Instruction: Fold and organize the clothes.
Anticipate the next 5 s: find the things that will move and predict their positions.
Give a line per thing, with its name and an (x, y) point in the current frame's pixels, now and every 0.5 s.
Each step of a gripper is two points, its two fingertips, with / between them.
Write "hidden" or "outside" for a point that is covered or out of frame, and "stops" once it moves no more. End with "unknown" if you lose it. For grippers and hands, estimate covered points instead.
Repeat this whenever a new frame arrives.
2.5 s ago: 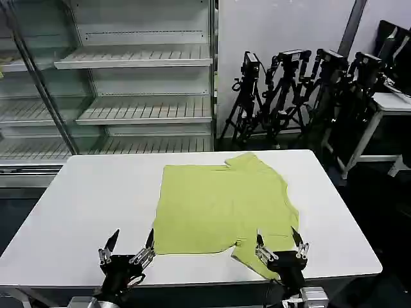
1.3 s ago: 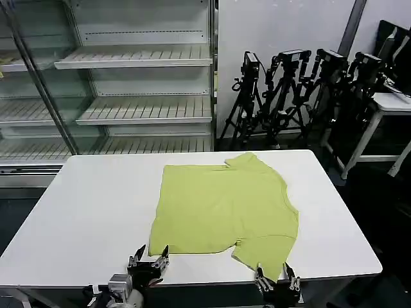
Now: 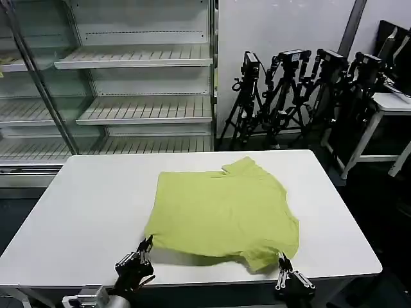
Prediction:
lime green T-shirt: (224, 214) (224, 209) (223, 204) (223, 202) (222, 202) (222, 201) (222, 201) (222, 201) (223, 202) (224, 206) (225, 219)
robot's left gripper: (150, 237)/(151, 237) (153, 229)/(154, 229) (155, 220)/(156, 220) (156, 213)/(157, 213) (150, 207)/(166, 207) (146, 209)/(168, 208) (144, 219)/(166, 218) (159, 223)/(160, 222) (155, 224)/(156, 224) (157, 230)/(158, 229) (153, 238)/(154, 238)
robot's right gripper: (281, 240)/(281, 240) (278, 223)/(278, 223) (269, 208)/(269, 208) (265, 199)/(265, 199) (250, 198)/(272, 193) (252, 201)/(274, 196) (277, 210)/(300, 208) (290, 220)/(290, 220) (286, 223)/(286, 223) (290, 226)/(290, 226) (296, 238)/(296, 238)

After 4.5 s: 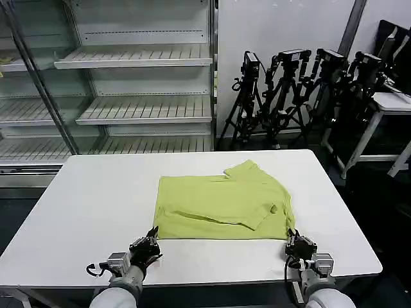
lime green T-shirt: (224, 206) (225, 219) (223, 236) (223, 237) (223, 237) (223, 237) (223, 237) (222, 237) (221, 239) stops
robot's left gripper: (157, 230)/(158, 229) (153, 238)/(154, 238) (135, 260)/(162, 263) (122, 246)/(150, 247) (129, 223)/(153, 224) (142, 201)/(163, 203) (155, 198)/(160, 198) (157, 205)/(158, 205) (156, 206)/(158, 206) (152, 200)/(153, 200) (151, 200)/(153, 200)
robot's right gripper: (290, 226)/(290, 226) (296, 238)/(296, 238) (282, 250)/(309, 246) (284, 225)/(312, 221) (263, 194)/(286, 191) (245, 179)/(264, 176) (245, 178)/(252, 177) (246, 181)/(246, 181) (246, 175)/(246, 175) (249, 167)/(249, 167) (258, 173)/(258, 173)

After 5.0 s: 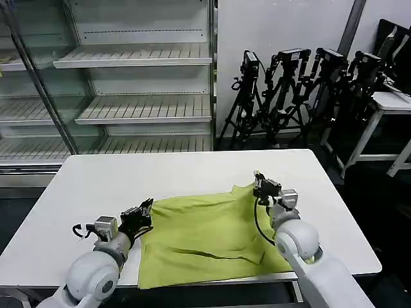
lime green T-shirt: (218, 237) (217, 245) (217, 250) (218, 252) (219, 252) (220, 252) (218, 251) (198, 248) (164, 241) (177, 240) (191, 239)
robot's left gripper: (151, 200)/(153, 200) (151, 213)/(152, 213) (150, 229)/(151, 229) (137, 236)/(161, 241) (141, 242)/(162, 243) (160, 249)/(160, 249) (160, 247)/(161, 247) (128, 233)/(128, 233) (99, 214)/(99, 214) (151, 209)/(151, 208) (196, 208)/(196, 208)
robot's right gripper: (258, 173)/(258, 173) (271, 190)/(271, 190) (276, 212)/(276, 212) (261, 223)/(284, 220) (268, 225)/(293, 223) (273, 226)/(298, 224) (275, 227)/(300, 225) (279, 226)/(305, 224) (282, 227)/(308, 225) stops

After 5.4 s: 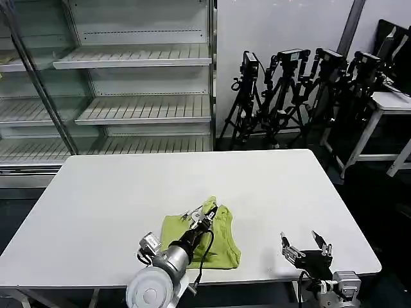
lime green T-shirt: (202, 239) (202, 239) (202, 240) (202, 241) (202, 241) (199, 240) (170, 235) (141, 230) (101, 220) (109, 231) (159, 231)
robot's left gripper: (209, 215)/(222, 204) (202, 214)/(216, 204) (157, 227)/(175, 220) (159, 240)/(178, 233) (174, 230)/(176, 229) (179, 230)/(179, 230) (175, 227)/(176, 226) (120, 214)/(120, 214) (78, 192)/(79, 192) (134, 219)/(135, 219) (191, 225)/(192, 225)
robot's right gripper: (281, 229)/(308, 228) (278, 227)/(304, 226) (274, 225)/(300, 223) (278, 224)/(304, 222) (282, 223)/(309, 222) (284, 223)/(311, 222) (287, 222)/(315, 221) (285, 217)/(313, 217) (282, 217)/(309, 216) (283, 222)/(311, 222) (284, 225)/(312, 225)

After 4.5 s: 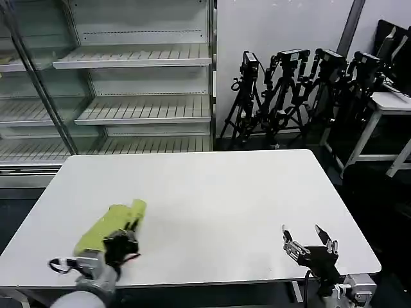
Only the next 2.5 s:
lime green T-shirt: (109, 231) (159, 231) (198, 218) (205, 220) stops
robot's left gripper: (134, 219)/(135, 219) (191, 225)/(192, 225) (217, 203)/(237, 201) (207, 184)/(226, 178) (141, 185)/(166, 183) (112, 203)/(141, 202)
robot's right gripper: (283, 222)/(311, 222) (284, 225)/(312, 225) (287, 221)/(314, 221) (283, 211)/(311, 209) (276, 210)/(303, 209) (267, 213)/(295, 210)

